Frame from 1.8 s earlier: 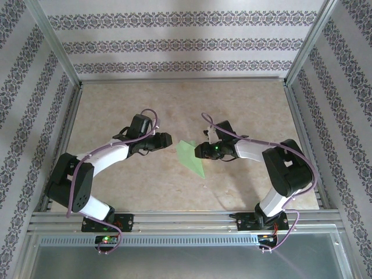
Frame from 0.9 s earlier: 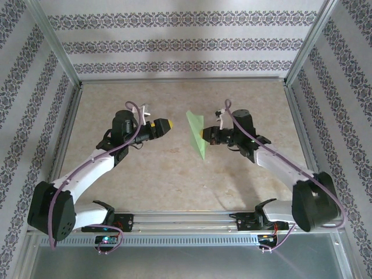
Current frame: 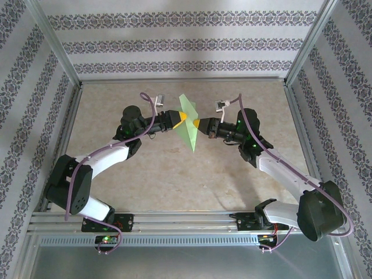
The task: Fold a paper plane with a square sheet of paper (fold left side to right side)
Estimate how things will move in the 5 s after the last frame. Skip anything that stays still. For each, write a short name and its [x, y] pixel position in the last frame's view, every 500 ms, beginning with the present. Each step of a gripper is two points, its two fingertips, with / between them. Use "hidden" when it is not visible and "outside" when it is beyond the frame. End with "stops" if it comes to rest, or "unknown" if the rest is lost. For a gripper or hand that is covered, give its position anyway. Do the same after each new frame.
green folded paper: [187, 120] [188, 119] [188, 117] [188, 118] [191, 121] [196, 130] [196, 143] [197, 148] [198, 153] stops
robot's left gripper: [185, 117]/[187, 116] [186, 116]/[186, 116] [185, 114]/[185, 114] [187, 116]/[187, 116] [183, 119]/[185, 118] [135, 120]/[148, 119] [112, 129]/[127, 124] [115, 129]/[131, 126] [137, 135]/[152, 132] [164, 147]/[175, 143] [183, 146]/[190, 143]
robot's right gripper: [194, 123]/[194, 123] [193, 123]/[194, 123] [199, 129]/[206, 131] [189, 128]/[193, 129] [194, 127]/[194, 127] [205, 133]/[205, 133] [202, 141]/[202, 141] [193, 159]/[197, 154] [192, 156]/[204, 149] [214, 141]/[232, 144] [230, 138]/[243, 147]

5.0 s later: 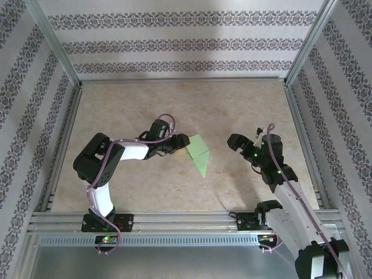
green folded paper: [198, 153] [194, 152] [190, 152] [191, 155] [192, 156] [192, 160] [192, 163] [194, 162] [196, 161] [198, 163] [200, 164]
robot's left gripper: [183, 146]/[190, 143] [189, 144]/[190, 144] [183, 142]/[184, 142] [185, 145]/[185, 145] [184, 146]/[184, 146] [182, 148]/[185, 147] [175, 147]/[182, 149] [193, 170]/[202, 178] [192, 172]/[196, 177] [194, 174]/[194, 174] [195, 175]/[195, 175]
robot's right gripper: [229, 138]/[243, 147] [227, 139]/[237, 147] [205, 151]/[214, 154] [192, 149]/[198, 149] [193, 146]/[196, 146] [195, 145]/[195, 145] [199, 150]/[199, 150] [203, 148]/[203, 148] [203, 148]/[203, 148] [209, 145]/[212, 147] [230, 142]/[235, 145]

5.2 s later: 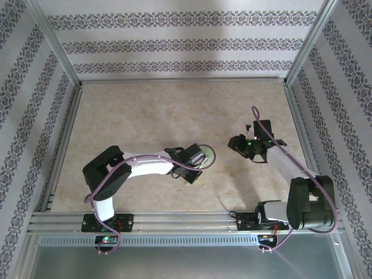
green folded paper: [201, 162] [197, 160] [195, 156] stops
robot's left gripper: [194, 175]/[194, 175] [194, 172]/[194, 172] [194, 168]/[195, 168] [196, 166]/[196, 166] [196, 166]/[196, 166] [195, 166]/[196, 166] [188, 160]/[191, 158] [191, 158]/[195, 156] [193, 157]/[193, 157] stops
robot's right gripper: [229, 145]/[234, 149] [217, 150]/[223, 154] [204, 152]/[210, 155] [197, 151]/[203, 153] [196, 149]/[201, 152] stops

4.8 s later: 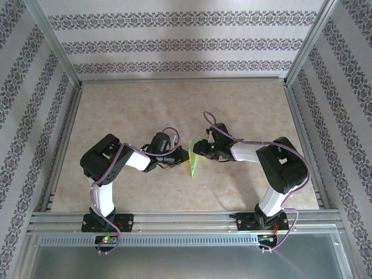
robot's left gripper: [190, 158]/[191, 158] [190, 158]/[190, 158] [191, 158]/[191, 158] [191, 158]/[191, 158] [191, 158]/[191, 158] [190, 159]/[192, 158] [184, 154]/[187, 154] [192, 161]/[193, 160] [195, 165]/[196, 165] [195, 168]/[196, 167] [195, 169]/[196, 168]

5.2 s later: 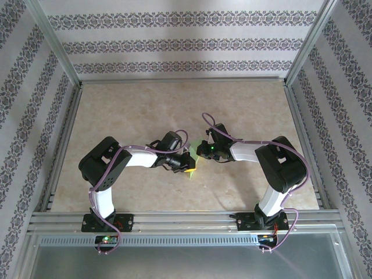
robot's right gripper: [198, 153]/[198, 153] [198, 153]/[198, 153] [199, 152]/[200, 152] [198, 154]/[198, 155] [196, 157]/[196, 157] [196, 155]/[197, 155] [199, 149]/[200, 149] [204, 139]/[204, 140] [207, 134]/[208, 134] [200, 145]/[200, 145] [195, 155]/[195, 155]

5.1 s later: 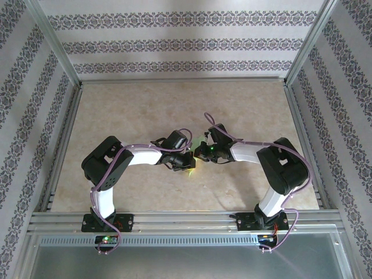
robot's left gripper: [195, 168]/[195, 168] [194, 168]/[194, 168] [195, 170]/[195, 170] [194, 172]/[194, 172] [193, 174]/[193, 174] [192, 175]/[192, 175] [192, 175]/[192, 175] [190, 177]/[190, 177] [193, 169]/[193, 169] [191, 171]/[191, 171] [191, 171]/[191, 171]

